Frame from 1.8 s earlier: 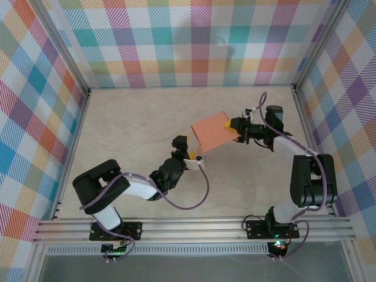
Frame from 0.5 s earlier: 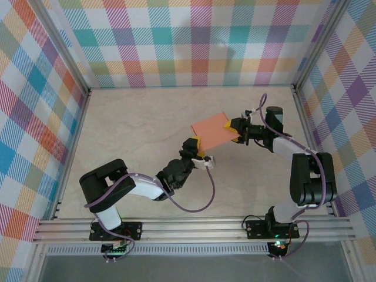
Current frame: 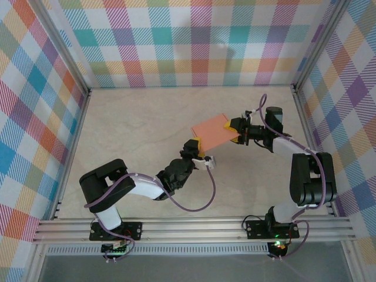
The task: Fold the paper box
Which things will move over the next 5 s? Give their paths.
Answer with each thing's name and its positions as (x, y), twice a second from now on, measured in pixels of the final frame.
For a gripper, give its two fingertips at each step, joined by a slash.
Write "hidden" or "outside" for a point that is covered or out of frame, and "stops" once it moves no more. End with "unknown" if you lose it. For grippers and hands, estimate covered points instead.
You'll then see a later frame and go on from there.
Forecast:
salmon-pink paper box: (214, 133) (211, 133) (210, 141) (211, 153) (212, 156) (213, 156) (214, 156) (214, 156) (214, 154) (214, 148) (211, 148)
robot's left gripper: (200, 140)/(202, 146) (196, 139)/(199, 146) (191, 145)/(195, 152) (195, 154)/(198, 161) (196, 156)/(198, 163) (197, 157)/(199, 163) (197, 157)/(199, 163) (197, 156)/(199, 163) (195, 153)/(199, 165) (192, 150)/(198, 162) (194, 146)/(201, 155)
robot's right gripper: (224, 126)/(225, 133) (228, 122)/(230, 133) (240, 119)/(247, 127) (230, 140)/(241, 138) (230, 146)/(235, 145) (231, 145)/(234, 144) (232, 146)/(233, 145) (232, 146)/(232, 146) (235, 147)/(235, 147) (235, 145)/(235, 145) (229, 149)/(229, 149)

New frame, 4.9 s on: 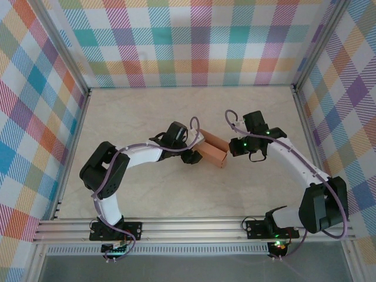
robot's left gripper: (194, 147)/(201, 156) (194, 145)/(204, 155) (195, 145)/(205, 154) (194, 143)/(204, 152) (195, 143)/(205, 152) (195, 144)/(205, 153) (195, 144)/(205, 153) (195, 144)/(205, 153) (195, 144)/(205, 153) (195, 144)/(206, 152) (197, 143)/(207, 149)
robot's right gripper: (230, 149)/(230, 149) (228, 149)/(228, 149) (221, 149)/(231, 145) (218, 151)/(227, 145) (219, 148)/(230, 141) (222, 144)/(235, 136) (219, 137)/(233, 129) (217, 142)/(227, 131) (215, 151)/(223, 139) (214, 154)/(220, 144) (215, 155)/(221, 144)

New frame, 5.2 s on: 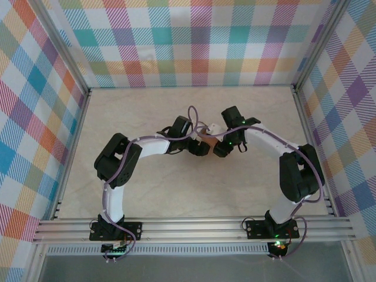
salmon-pink paper box: (211, 141) (209, 138) (203, 142) (197, 147) (196, 148) (197, 148) (199, 147) (201, 147) stops
robot's left gripper: (198, 143)/(208, 148) (194, 144)/(205, 150) (175, 139)/(186, 147) (184, 139)/(187, 151) (189, 145)/(189, 155) (190, 147)/(189, 154) (191, 146)/(191, 153) (192, 146)/(194, 153) (190, 149)/(193, 156) stops
robot's right gripper: (216, 152)/(221, 143) (216, 148)/(219, 141) (212, 151)/(215, 146) (207, 154)/(209, 149) (208, 156)/(209, 151) (208, 157)/(208, 152) (208, 156)/(210, 145) (209, 151)/(215, 136) (219, 140)/(229, 132) (220, 138)/(225, 135) (220, 137)/(221, 136)

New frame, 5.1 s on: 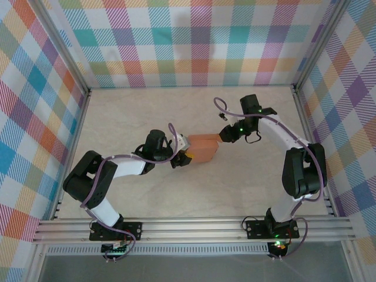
salmon-pink paper box: (203, 148) (203, 148) (203, 148) (203, 147) (203, 147) (203, 147) (205, 147) (208, 148) (211, 149) stops
robot's left gripper: (190, 150)/(193, 156) (191, 149)/(194, 156) (191, 149)/(194, 156) (191, 149)/(194, 155) (191, 149)/(194, 155) (191, 148)/(194, 155) (191, 148)/(195, 155) (196, 149)/(199, 156) (197, 149)/(200, 156) (199, 148)/(202, 155) (200, 148)/(203, 153)
robot's right gripper: (219, 138)/(221, 136) (221, 137)/(221, 137) (221, 137)/(224, 135) (220, 137)/(222, 136) (219, 138)/(222, 137) (220, 139)/(221, 137) (221, 138)/(221, 138) (226, 140)/(226, 140) stops

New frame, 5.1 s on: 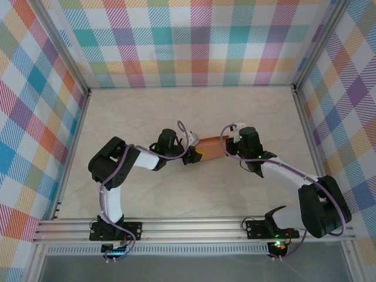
salmon-pink paper box: (211, 149) (208, 149) (206, 150) (205, 150) (205, 150) (204, 149) stops
robot's left gripper: (200, 147)/(203, 153) (191, 147)/(201, 157) (184, 145)/(197, 156) (176, 149)/(191, 159) (175, 138)/(187, 145) (180, 140)/(188, 148) (181, 140)/(186, 146) (184, 140)/(187, 144) (184, 141)/(186, 143) stops
robot's right gripper: (227, 140)/(227, 140) (223, 142)/(223, 142) (222, 142)/(222, 142) (222, 142)/(222, 142) (223, 145)/(223, 145) stops

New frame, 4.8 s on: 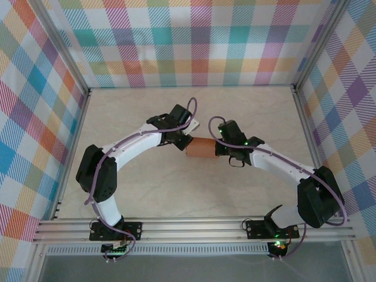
robot's left gripper: (186, 140)/(186, 140) (187, 139)/(187, 139) (187, 140)/(187, 140) (187, 139)/(187, 139) (187, 138)/(187, 138) (188, 138)/(188, 138) (189, 137)/(189, 137) (188, 136)/(188, 136) (189, 139)/(189, 139) (188, 139)/(195, 142) (182, 139)/(200, 146)

